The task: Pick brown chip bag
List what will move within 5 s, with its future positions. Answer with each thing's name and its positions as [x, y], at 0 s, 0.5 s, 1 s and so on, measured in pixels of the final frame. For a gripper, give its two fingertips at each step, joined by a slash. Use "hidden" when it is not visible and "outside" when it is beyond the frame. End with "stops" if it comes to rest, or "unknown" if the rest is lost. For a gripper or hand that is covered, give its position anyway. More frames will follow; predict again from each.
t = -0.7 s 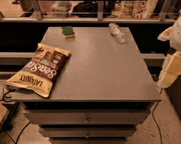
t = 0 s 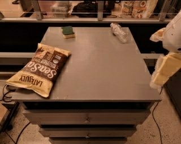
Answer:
brown chip bag: [41, 69] [41, 69] [41, 69] [41, 69] [41, 69] [41, 69] [41, 69] [41, 69] [40, 69] [38, 68] [37, 67]
robot gripper: [154, 86]/[151, 39] [127, 86]/[124, 39] [100, 86]/[97, 40] [96, 86]/[95, 39] [88, 84]/[90, 39] [70, 82]/[75, 44] [51, 80]/[61, 49] [37, 80]/[49, 53] [35, 82]/[46, 58] [34, 83]/[44, 63] [33, 80]/[41, 68]

